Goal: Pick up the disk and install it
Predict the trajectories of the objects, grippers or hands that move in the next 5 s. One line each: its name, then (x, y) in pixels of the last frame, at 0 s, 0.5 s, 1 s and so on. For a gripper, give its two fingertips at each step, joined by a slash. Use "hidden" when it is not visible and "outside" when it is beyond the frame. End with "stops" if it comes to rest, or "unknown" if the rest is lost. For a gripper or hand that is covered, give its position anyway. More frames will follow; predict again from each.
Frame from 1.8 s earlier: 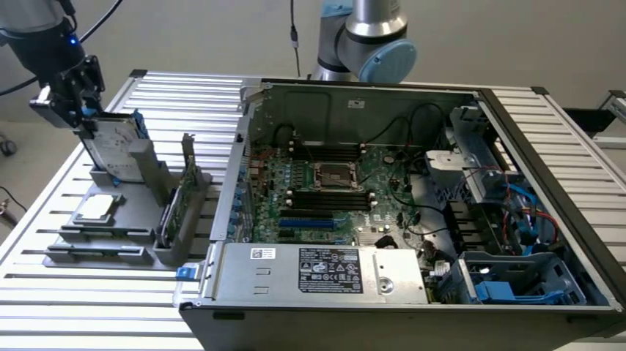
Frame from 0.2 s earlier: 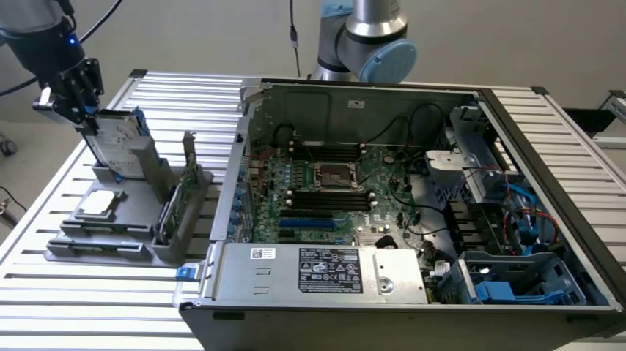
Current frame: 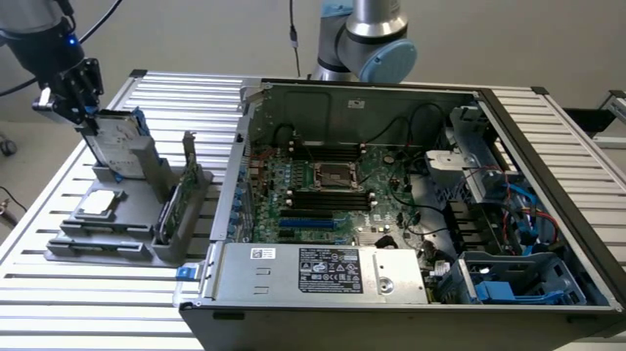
hard drive in blue caddy: (120, 145) (120, 146) (119, 147) (118, 147) (118, 147) (118, 147) (118, 146) (116, 142) (112, 134) (109, 122) (106, 111)
gripper: (101, 127)/(94, 136) (100, 128)/(93, 137) (99, 129)/(93, 138) (99, 129)/(93, 139) (99, 129)/(93, 139) (99, 129)/(93, 139) (99, 129)/(93, 138) (96, 124)/(90, 133) (91, 114)/(84, 123) (84, 102)/(77, 112) (79, 90)/(71, 99)

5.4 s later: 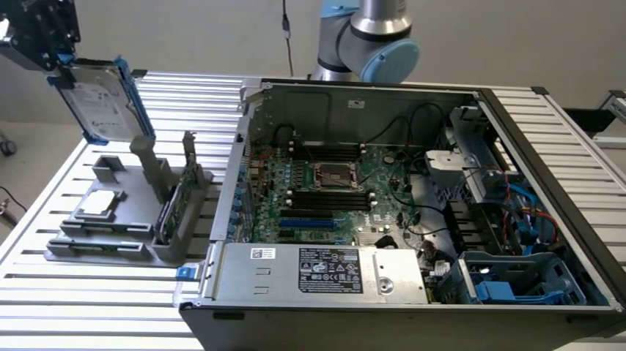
hard drive in blue caddy: (104, 101) (111, 89) (119, 77) (127, 65) (136, 54) (147, 44) (160, 40) (175, 38) (193, 39) (211, 41) (230, 42)
gripper: (79, 81)/(71, 90) (84, 68)/(76, 77) (92, 55)/(84, 64) (99, 42)/(91, 51) (107, 27)/(99, 36) (117, 14)/(109, 23) (131, 6)/(123, 15) (147, 1)/(140, 10) (165, 3)/(158, 12) (184, 6)/(178, 15) (203, 9)/(198, 18)

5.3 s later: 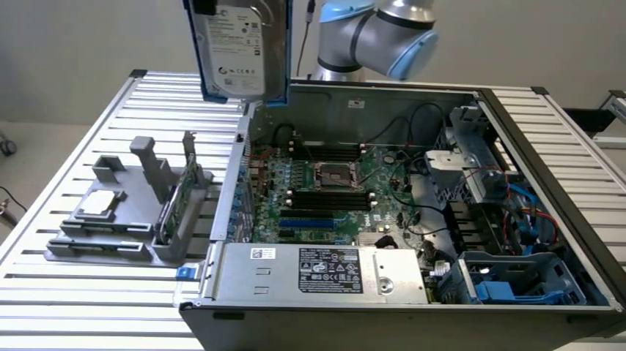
hard drive in blue caddy: (241, 43) (255, 48) (269, 55) (282, 62) (299, 72) (317, 81) (332, 89) (354, 97) (377, 106) (400, 115) (423, 124)
gripper: (214, 11)/(209, 21) (228, 17)/(224, 27) (241, 26)/(237, 36) (252, 34)/(249, 45) (265, 42)/(262, 54) (284, 53)/(283, 66) (300, 61)/(299, 75) (319, 69)/(319, 84) (340, 78)/(341, 93) (362, 86)/(364, 102) (385, 95)/(388, 112)

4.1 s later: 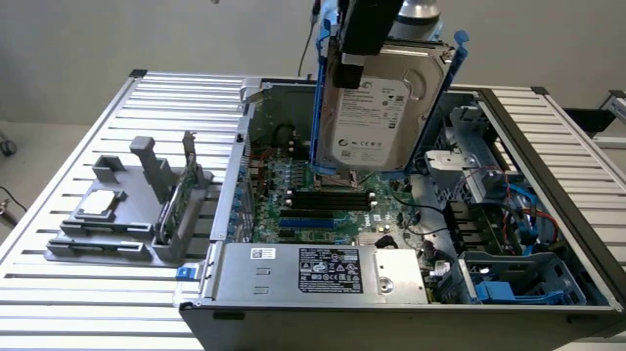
hard drive in blue caddy: (381, 108) (404, 117) (428, 126) (453, 137) (478, 148) (499, 160) (516, 174) (533, 188) (551, 201) (559, 210) (560, 215)
gripper: (344, 79)/(345, 95) (366, 88)/(369, 104) (390, 97)/(393, 114) (414, 106)/(419, 124) (441, 116)/(448, 135) (466, 128)/(475, 148) (489, 143)/(500, 165) (516, 155)/(528, 178) (539, 168)/(553, 192) (554, 177)/(569, 202) (560, 185)/(575, 209)

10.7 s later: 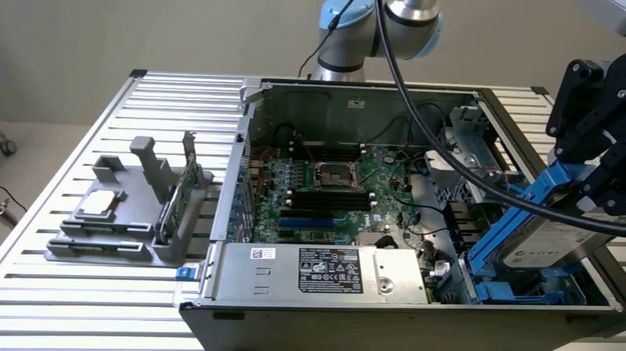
hard drive in blue caddy: (546, 227) (545, 228) (544, 230) (543, 231) (542, 232) (541, 233) (540, 234) (539, 236) (537, 238) stops
gripper: (546, 201)/(561, 224) (545, 202)/(560, 225) (544, 203)/(559, 226) (544, 204)/(558, 227) (543, 205)/(557, 228) (543, 206)/(557, 229) (541, 208)/(554, 231) (538, 211)/(552, 234) (535, 213)/(548, 236) stops

